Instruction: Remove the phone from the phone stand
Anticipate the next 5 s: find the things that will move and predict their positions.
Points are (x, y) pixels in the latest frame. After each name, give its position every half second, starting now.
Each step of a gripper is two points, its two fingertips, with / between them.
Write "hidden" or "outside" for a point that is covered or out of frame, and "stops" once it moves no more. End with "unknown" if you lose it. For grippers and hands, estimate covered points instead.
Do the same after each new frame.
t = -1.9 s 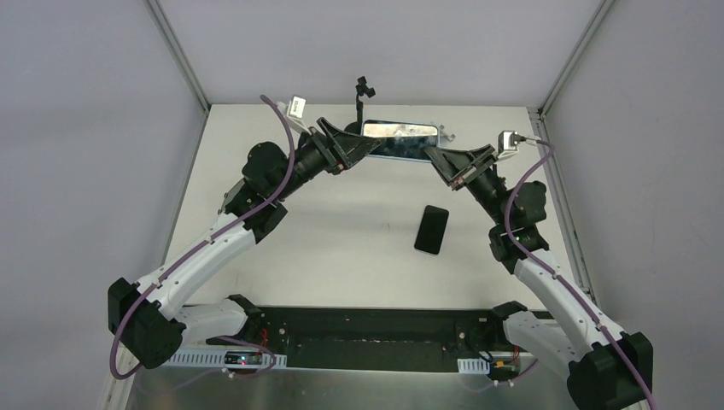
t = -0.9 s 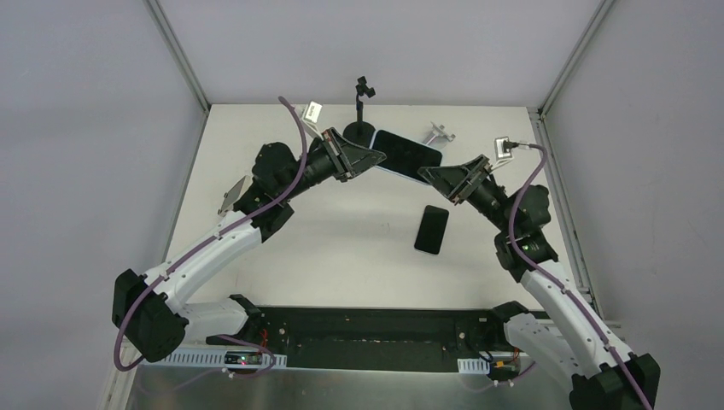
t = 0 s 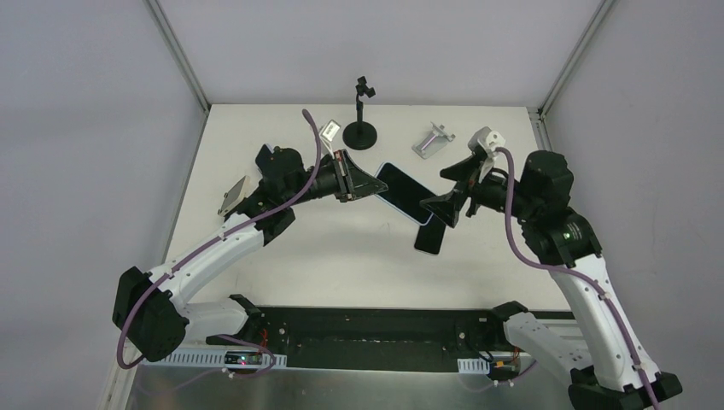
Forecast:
phone in light blue case: (405, 194) (405, 199) (405, 202) (405, 203) (407, 201) (409, 199) (405, 204) (398, 212) (402, 220) stops
robot's left gripper: (386, 185)/(388, 184) (388, 190)/(389, 189) (388, 192)/(390, 192) (388, 194)/(389, 193) (387, 194)/(390, 193) (331, 167)/(343, 156) (289, 182)/(314, 176) (278, 195)/(306, 190) (279, 201)/(307, 196) stops
robot's right gripper: (421, 201)/(439, 173) (404, 209)/(417, 183) (396, 218)/(412, 188) (395, 222)/(409, 192) (394, 220)/(408, 195) (392, 211)/(415, 200) (387, 204)/(411, 214) (386, 213)/(409, 223) (393, 222)/(416, 230) stops

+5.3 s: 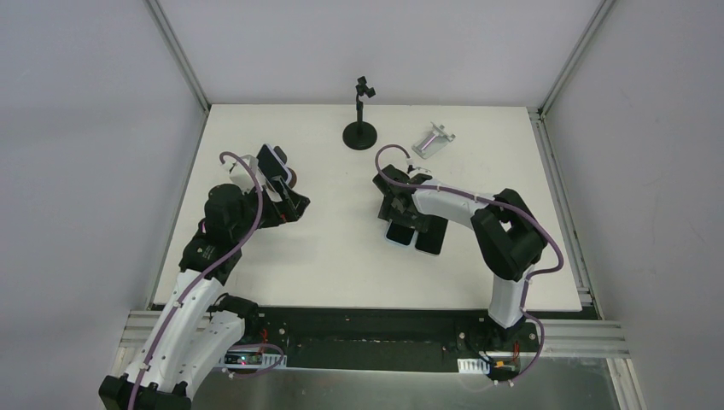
robot's left gripper: (280, 203)/(308, 198) (280, 205)/(308, 199) (274, 196)/(303, 190) (253, 188)/(287, 181) (211, 204)/(246, 188) (185, 233)/(221, 211) (180, 236)/(216, 212) (180, 236)/(216, 212) (180, 236)/(217, 212) stops
robot's right gripper: (391, 220)/(418, 228) (393, 221)/(421, 228) (391, 195)/(424, 203) (385, 198)/(419, 201) (359, 195)/(391, 200) (281, 159)/(305, 177) (248, 172)/(269, 191) (239, 170)/(258, 187) (240, 181)/(255, 194) (236, 189)/(247, 197) (237, 190)/(243, 193)

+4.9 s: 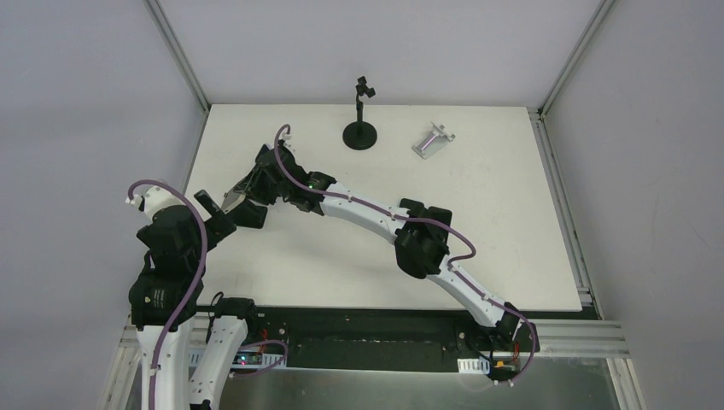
phone with cream edges: (234, 195) (233, 196) (235, 189) (291, 187) (348, 192) (367, 221) (370, 223) (374, 225) stops
robot's left gripper: (185, 236)/(221, 213) (189, 235)/(225, 213) (186, 233)/(223, 212) (186, 229)/(224, 209) (189, 227)/(228, 208) (193, 226)/(231, 208) stops
robot's right gripper: (237, 190)/(243, 194) (241, 190)/(245, 192) (244, 182)/(248, 183) (297, 166)/(300, 167) (362, 177)/(364, 178) (372, 204)/(374, 203) (374, 206)/(376, 205) (376, 207)/(381, 206) (373, 211)/(387, 210) (367, 208)/(384, 207) (366, 208)/(386, 204)

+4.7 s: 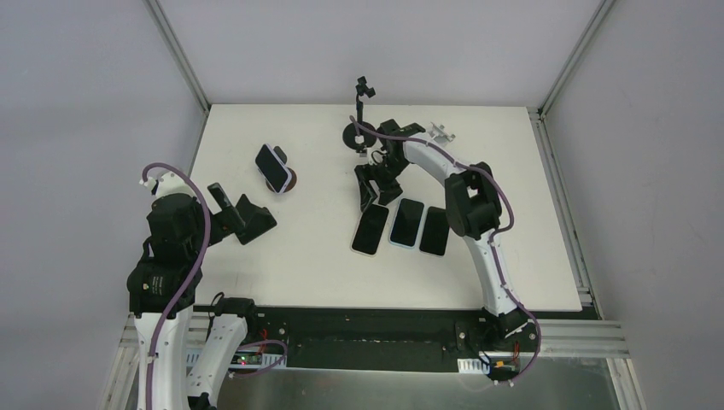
phone in lavender case: (273, 168) (273, 168) (273, 168) (273, 168) (273, 168) (273, 168) (273, 167) (272, 167) (265, 160) (293, 161) (333, 177)
robot's left gripper: (197, 226)/(235, 209) (197, 226)/(235, 210) (197, 227)/(235, 210) (198, 228)/(236, 212) (198, 229)/(236, 213) (199, 229)/(236, 213) (199, 230)/(237, 214) (200, 231)/(237, 214) (199, 231)/(237, 215) (197, 231)/(235, 214) (218, 225)/(252, 207)
robot's right gripper: (363, 210)/(380, 208) (370, 199)/(392, 194) (328, 168)/(351, 169) (296, 154)/(315, 161) (280, 169)/(297, 174) (279, 173)/(292, 177) (281, 173)/(284, 173) (281, 172)/(283, 172) (276, 166)/(278, 165) (301, 169)/(303, 169) (338, 187)/(341, 188)

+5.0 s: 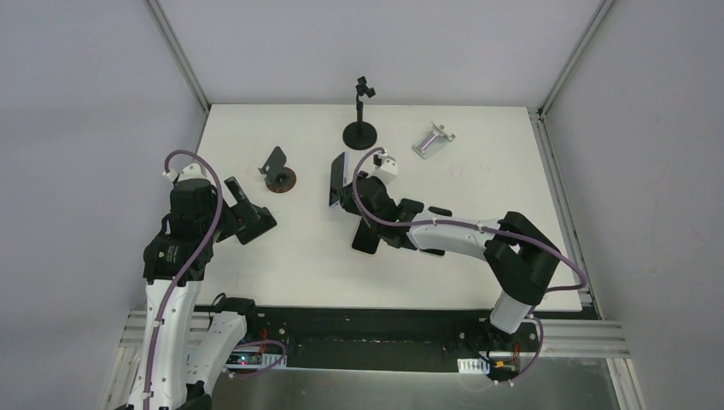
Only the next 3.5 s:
phone in lavender case: (337, 179) (338, 198) (337, 214) (336, 228) stops
robot's left gripper: (219, 225)/(254, 208) (229, 229)/(262, 212) (243, 227)/(277, 215) (255, 220)/(290, 211) (244, 219)/(280, 210) (232, 223)/(269, 213) (225, 213)/(263, 203) (223, 207)/(261, 197)
robot's right gripper: (340, 190)/(342, 191) (337, 224)/(339, 225) (332, 238)/(347, 247) (332, 240)/(358, 247) (367, 238)/(394, 238) (428, 187)/(442, 205) (498, 186)/(520, 206) (506, 191)/(531, 214)

